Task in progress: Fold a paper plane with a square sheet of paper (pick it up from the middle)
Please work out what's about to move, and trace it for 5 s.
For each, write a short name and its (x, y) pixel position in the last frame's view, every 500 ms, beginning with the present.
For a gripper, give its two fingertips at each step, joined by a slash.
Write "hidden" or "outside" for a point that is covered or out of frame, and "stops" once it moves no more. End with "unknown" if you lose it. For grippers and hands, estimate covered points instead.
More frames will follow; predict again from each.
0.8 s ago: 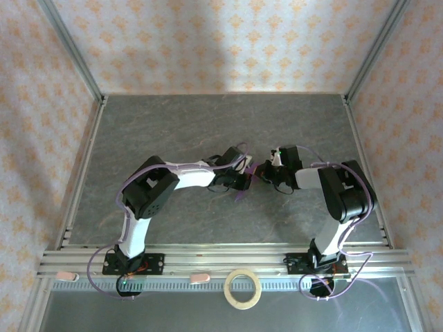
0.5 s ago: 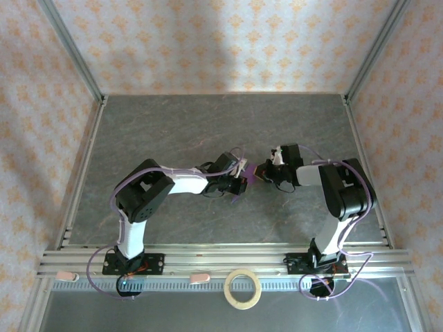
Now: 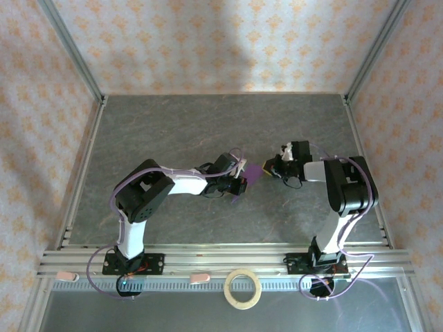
purple paper plane: (248, 178) (248, 179) (243, 186) (242, 187) (242, 186) (241, 185) (238, 181) (231, 176) (227, 179) stops
robot's left gripper: (244, 188)/(244, 188) (244, 189)/(244, 189) (237, 188)/(240, 188) (226, 185)/(231, 184) (230, 189)/(235, 189) (236, 190)/(237, 190) (234, 180)/(234, 180) (227, 178)/(227, 178) (223, 182)/(224, 182) (219, 179)/(227, 181) (217, 182)/(228, 185)
robot's right gripper: (263, 168)/(263, 168) (273, 157)/(273, 157) (267, 170)/(269, 172) (260, 182)/(263, 185) (253, 190)/(257, 193) (252, 190)/(255, 193) (253, 182)/(259, 186) (245, 177)/(251, 181) (233, 182)/(235, 184) stops

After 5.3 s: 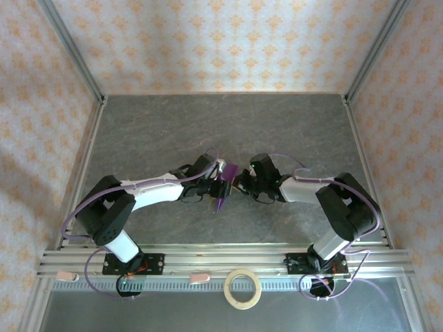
purple paper plane: (226, 183) (226, 183) (226, 183) (219, 180) (217, 178) stops
robot's left gripper: (217, 186)/(228, 189) (219, 191)/(226, 193) (222, 194)/(225, 195) (217, 190)/(217, 190) (212, 184)/(213, 184) (210, 187)/(213, 187) (209, 186)/(215, 187) (208, 187)/(217, 187) (206, 180)/(219, 178) (144, 165)/(168, 155) (109, 166)/(132, 154)
robot's right gripper: (233, 185)/(233, 185) (233, 185)/(233, 185) (233, 185)/(233, 185) (242, 177)/(247, 181) (247, 182)/(252, 186) (246, 182)/(252, 187) (246, 182)/(252, 187) (247, 182)/(253, 186) (270, 155)/(282, 160) (314, 159)/(335, 170) (308, 148)/(329, 155)

